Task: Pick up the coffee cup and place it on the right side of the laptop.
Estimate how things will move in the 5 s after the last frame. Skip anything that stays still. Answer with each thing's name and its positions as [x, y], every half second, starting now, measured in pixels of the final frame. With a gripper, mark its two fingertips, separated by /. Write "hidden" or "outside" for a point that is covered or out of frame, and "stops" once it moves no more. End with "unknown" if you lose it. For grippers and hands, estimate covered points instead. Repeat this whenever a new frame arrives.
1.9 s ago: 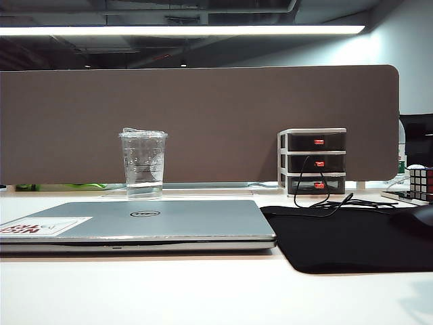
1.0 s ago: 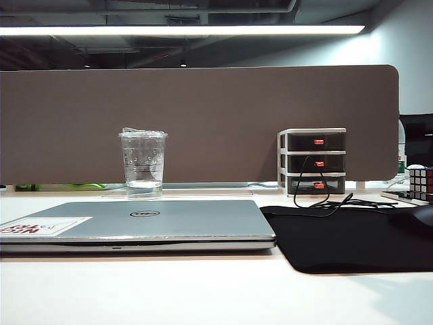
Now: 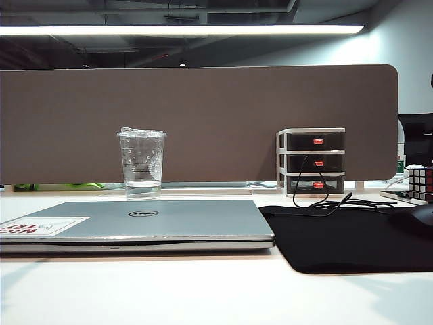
clear plastic lidded cup: [143, 163] [143, 163] [143, 163] [143, 163] [143, 163] [143, 163] [145, 163] [147, 162] [152, 162] stops
robot's left gripper: outside outside/[4, 7] [5, 81]/[49, 71] [55, 115]/[89, 108] [79, 143]/[108, 136] [95, 141]/[120, 142] [113, 161]/[132, 160] [135, 172]/[151, 170] [154, 172]/[171, 172] [155, 173]/[174, 174] [156, 161]/[175, 164]

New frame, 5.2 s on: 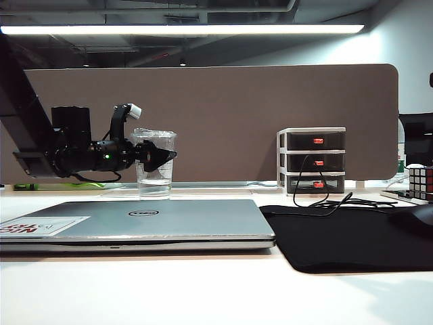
clear plastic lidded cup: [154, 163] [155, 163] [171, 160] [226, 139] [282, 127] [329, 152] [337, 160] [338, 165] [337, 168] [331, 169] [320, 168]
robot's left gripper: [157, 150]/[176, 154] [159, 149]/[179, 152] [172, 147]/[185, 150] [235, 109]/[247, 109] [303, 102]/[316, 98] [352, 131]/[361, 129] [362, 135]/[369, 134] [362, 143]/[370, 140] [365, 143]/[366, 140] [359, 146]/[357, 141] [341, 154]/[331, 146]

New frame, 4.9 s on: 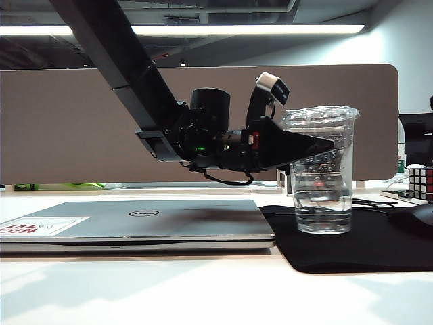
clear plastic lidded cup: [321, 168] [318, 169] [316, 169] [310, 170] stops
robot's left gripper: [341, 153]/[334, 145] [340, 158]/[327, 146] [341, 170]/[331, 162] [318, 170]/[302, 160] [276, 168]/[259, 158] [224, 134]/[220, 129] [165, 107]/[165, 106] [103, 69]/[102, 68] [52, 48]/[51, 46] outside outside

